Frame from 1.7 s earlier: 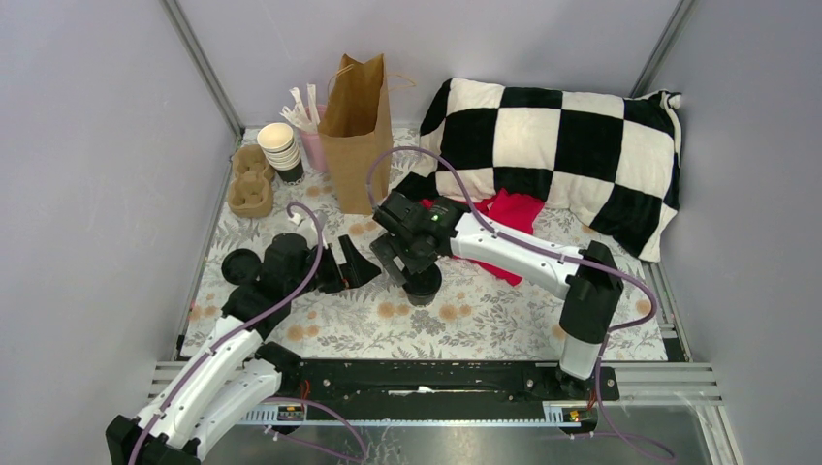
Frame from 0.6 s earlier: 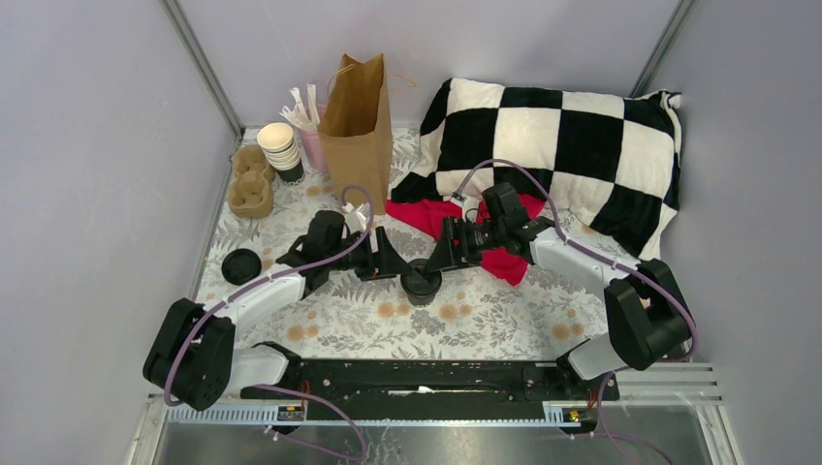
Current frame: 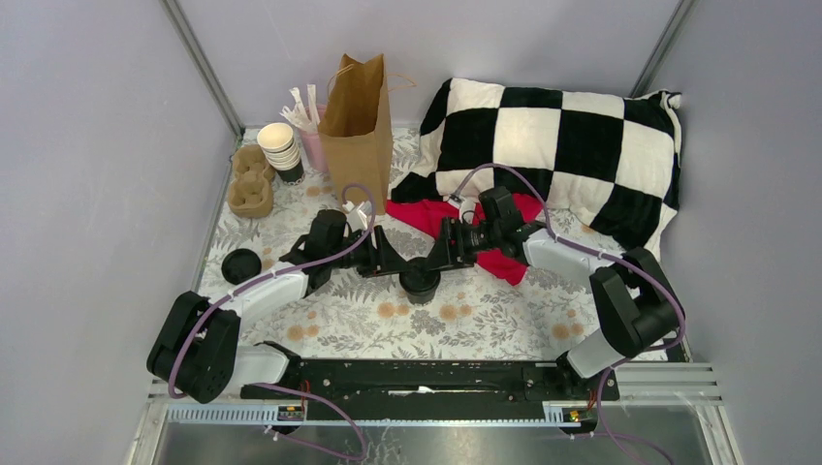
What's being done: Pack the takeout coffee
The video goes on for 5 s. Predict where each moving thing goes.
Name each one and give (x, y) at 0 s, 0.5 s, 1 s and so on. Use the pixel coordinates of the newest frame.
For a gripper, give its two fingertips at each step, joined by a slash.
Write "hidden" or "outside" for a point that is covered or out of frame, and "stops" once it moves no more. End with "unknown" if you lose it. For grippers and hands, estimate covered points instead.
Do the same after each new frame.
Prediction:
robot's left gripper: (401, 269)/(410, 266) (403, 271)/(411, 268) (402, 271)/(409, 269) (399, 278)/(411, 273) (389, 274)/(400, 264) (396, 281)/(405, 273) (398, 282)/(405, 276) (395, 284)/(403, 277) (403, 292)/(414, 284) (400, 281)/(412, 273) (402, 282)/(411, 276)
robot's right gripper: (423, 267)/(436, 268) (424, 276)/(438, 280) (428, 277)/(439, 283) (430, 279)/(439, 285) (428, 275)/(439, 281) (424, 267)/(435, 275) (421, 262)/(431, 273) (424, 262)/(435, 273) (426, 262)/(440, 271) (441, 268)/(451, 279) (438, 268)/(444, 277)

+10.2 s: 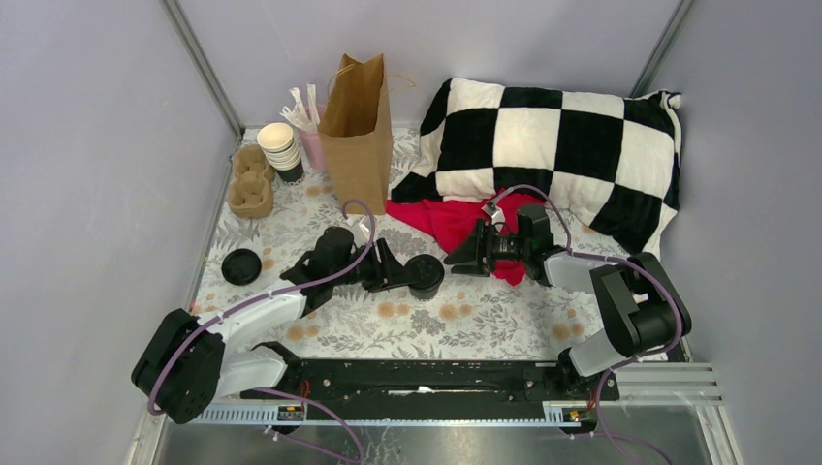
robot's left gripper: (407, 281)/(416, 278) (407, 281)/(415, 278) (407, 281)/(415, 278) (406, 281)/(414, 278) (403, 279)/(410, 276) (400, 280)/(410, 276) (390, 269)/(407, 263) (392, 271)/(407, 265) (389, 264)/(411, 257) (387, 266)/(404, 260) (391, 268)/(403, 263)
robot's right gripper: (444, 260)/(451, 269) (441, 268)/(445, 274) (440, 271)/(443, 274) (441, 274)/(442, 276) (435, 267)/(437, 268) (434, 264)/(440, 267) (435, 259)/(443, 267) (431, 257)/(435, 263) (428, 275)/(430, 283) (429, 254)/(434, 261) (429, 260)/(434, 265)

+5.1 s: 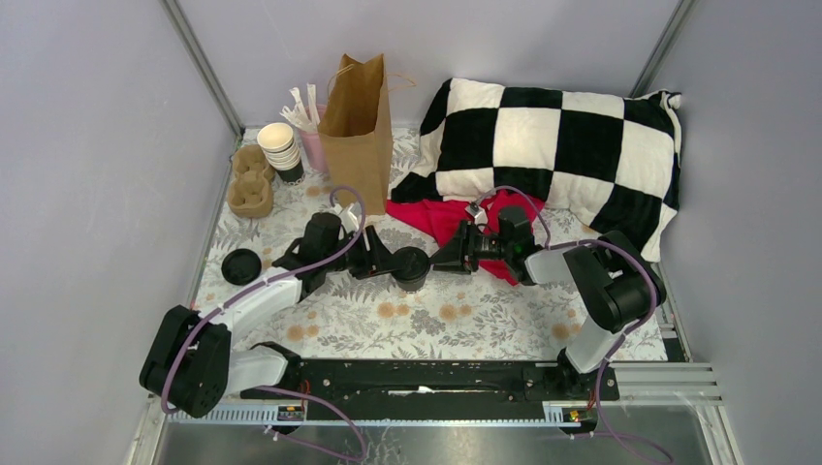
black lidded coffee cup: (410, 268) (410, 268) (409, 268) (408, 268) (408, 268) (408, 268) (409, 268) (409, 268) (409, 267) (461, 254) (565, 233)
robot's left gripper: (392, 269)/(403, 264) (393, 268)/(402, 265) (393, 268)/(400, 265) (388, 268)/(402, 263) (355, 256)/(381, 251) (346, 272)/(372, 267) (347, 274)/(373, 269) (347, 273)/(372, 269) (347, 274)/(372, 270) (346, 277)/(371, 273) (350, 279)/(375, 276)
robot's right gripper: (429, 260)/(434, 266) (429, 260)/(433, 265) (430, 265)/(432, 268) (428, 256)/(435, 262) (412, 253)/(443, 240) (401, 267)/(430, 246) (392, 272)/(421, 250) (394, 272)/(423, 249) (395, 270)/(421, 250) (411, 257)/(439, 238) (557, 226)/(594, 231)

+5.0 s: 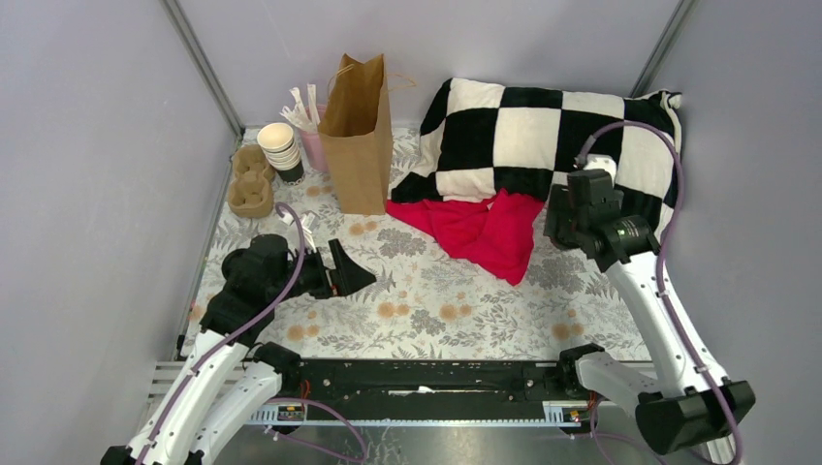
black lidded coffee cup: (565, 232) (565, 245) (565, 254) stops
brown paper bag: (357, 135) (357, 135) (357, 135) (357, 135) (352, 137) (338, 148) (349, 154) stops
robot's left gripper: (350, 279)/(375, 276) (354, 278)/(378, 277) (352, 264)/(378, 261) (316, 184)/(349, 166) (277, 152)/(306, 131) (255, 171)/(270, 140) (274, 148)/(293, 121) (248, 206)/(245, 181) (242, 217)/(238, 202) (239, 213)/(238, 203) (237, 211)/(236, 203)
robot's right gripper: (554, 224)/(591, 228) (553, 244)/(586, 252) (535, 214)/(577, 219) (452, 253)/(486, 247) (464, 209)/(501, 202) (473, 222)/(510, 212) (470, 226)/(506, 214) (472, 232)/(509, 218) stops

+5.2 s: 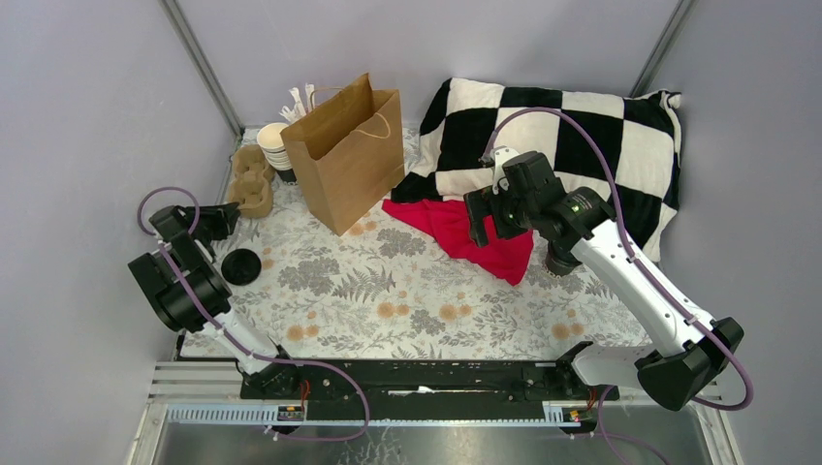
robot's left gripper: (236, 210)/(235, 203) (237, 205)/(236, 201) (236, 203)/(236, 203) (240, 205)/(240, 205) (239, 208)/(239, 207) (242, 220)/(239, 209) (244, 225)/(242, 211) (239, 218)/(238, 209) stops

